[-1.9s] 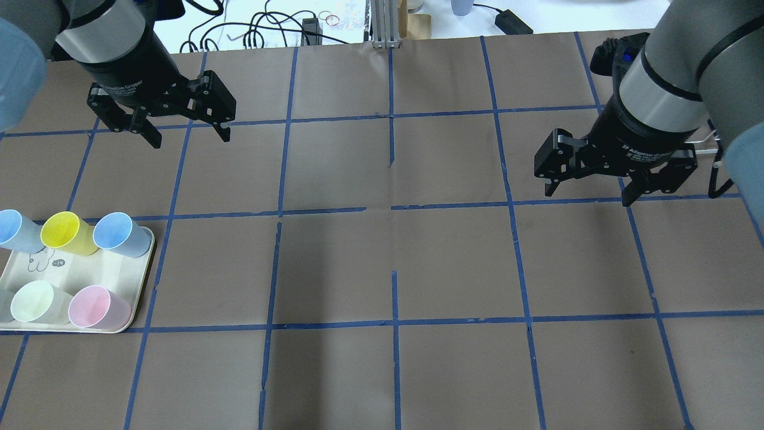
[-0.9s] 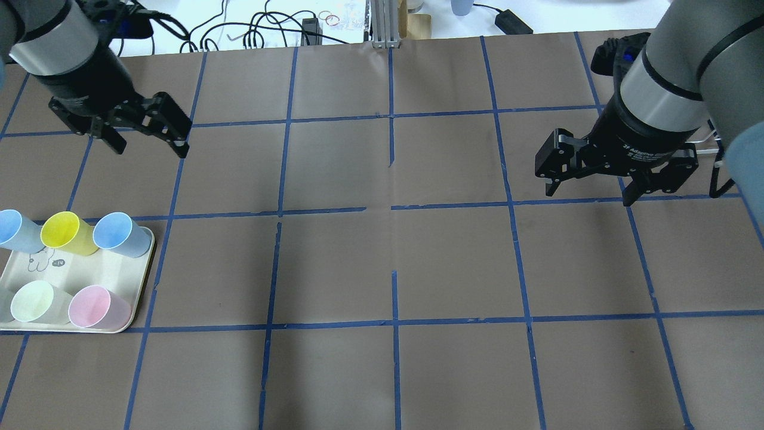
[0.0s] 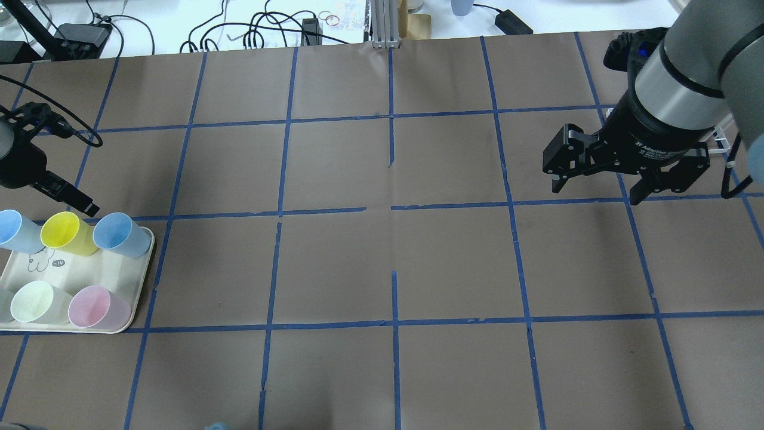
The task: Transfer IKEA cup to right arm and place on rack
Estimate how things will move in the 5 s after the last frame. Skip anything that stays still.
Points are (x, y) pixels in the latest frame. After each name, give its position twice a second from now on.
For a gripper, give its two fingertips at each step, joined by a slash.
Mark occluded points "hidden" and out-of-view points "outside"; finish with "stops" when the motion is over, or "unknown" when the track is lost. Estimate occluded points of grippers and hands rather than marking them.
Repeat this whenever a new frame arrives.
light blue cup: (122, 234) (122, 234) (122, 234) (122, 234) (122, 233) (120, 230) (145, 206) (199, 179) (259, 163) (332, 143) (357, 131)
robot's left gripper: (57, 191)/(92, 208) (73, 194)/(103, 213) (86, 202)/(114, 220) (93, 212)/(118, 228) (102, 220)/(115, 227) (108, 226)/(108, 226) (107, 203)/(108, 203) (180, 182)/(181, 182) (261, 168)/(261, 168) (331, 156)/(331, 154) (353, 148)/(353, 147)
robot's right gripper: (558, 187)/(629, 198) (514, 183)/(578, 201) (454, 163)/(510, 192) (412, 130)/(460, 168) (417, 107)/(440, 154) (420, 93)/(429, 151) (420, 79)/(421, 142) (417, 57)/(412, 124) (422, 58)/(415, 124) (430, 58)/(422, 123) (431, 64)/(424, 128)

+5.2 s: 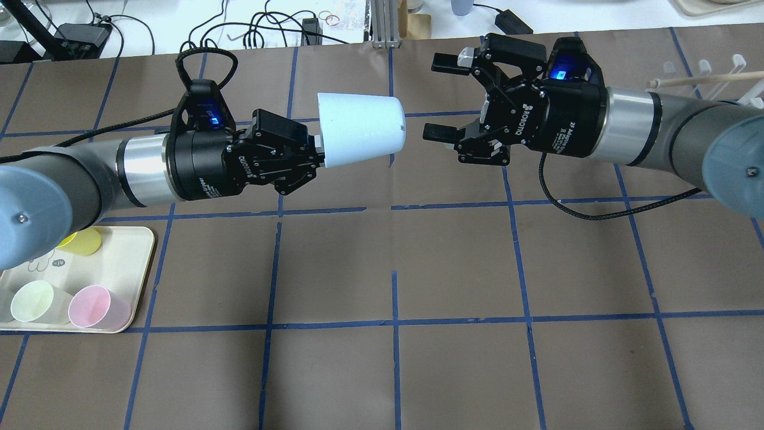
light blue cup: (361, 128) (376, 134) (380, 136) (379, 136) (378, 135) (384, 130) (410, 122) (478, 138) (567, 170) (645, 160) (678, 131)
robot's left gripper: (361, 149)/(361, 147) (370, 153)/(370, 152) (373, 156)/(372, 154) (373, 156)/(373, 155) (373, 157)/(373, 155) (372, 165)/(371, 147) (355, 175)/(351, 124) (317, 201)/(340, 167) (235, 194)/(278, 186) (193, 151)/(251, 158) (175, 137)/(236, 139)
robot's right gripper: (430, 68)/(422, 133) (424, 76)/(417, 145) (418, 81)/(412, 153) (408, 89)/(404, 159) (401, 100)/(398, 152) (402, 98)/(399, 149) (433, 88)/(429, 138) (497, 93)/(499, 140) (571, 137)/(595, 164) (647, 133)/(686, 142) (689, 96)/(732, 95)

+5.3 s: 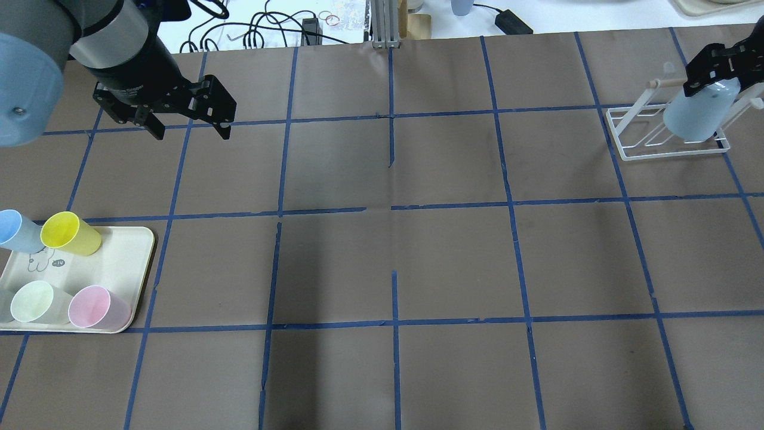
light blue cup: (700, 111) (702, 106) (707, 105) (699, 109) (693, 115) (686, 120) (681, 125) (679, 127) stops
robot's left gripper: (164, 134)/(225, 133) (151, 133)/(213, 132) (151, 142)/(214, 141) (151, 147)/(214, 146) stops
robot's right gripper: (691, 84)/(732, 81) (687, 82)/(727, 78) (700, 87)/(739, 84) (693, 91)/(731, 89) (686, 98)/(722, 97) (680, 103)/(715, 102) (674, 109)/(708, 108) (672, 112)/(706, 111) (670, 111)/(719, 109) (681, 113)/(735, 115) (636, 125)/(697, 132)

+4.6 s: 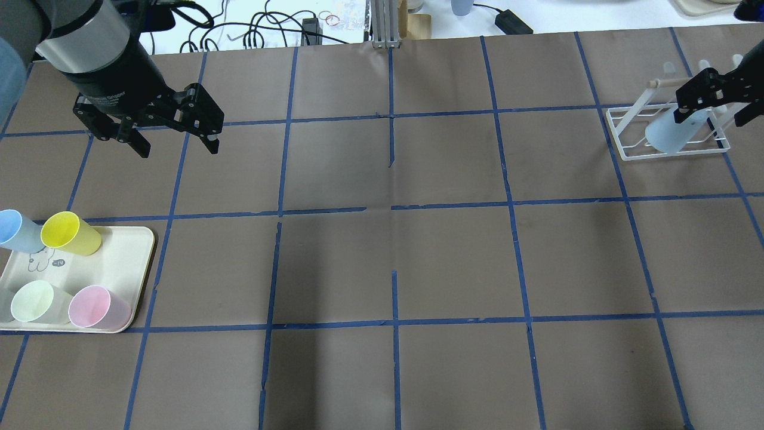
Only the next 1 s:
robot's right gripper: (680, 116)/(736, 119) (613, 130)/(675, 138) (539, 155)/(604, 159)

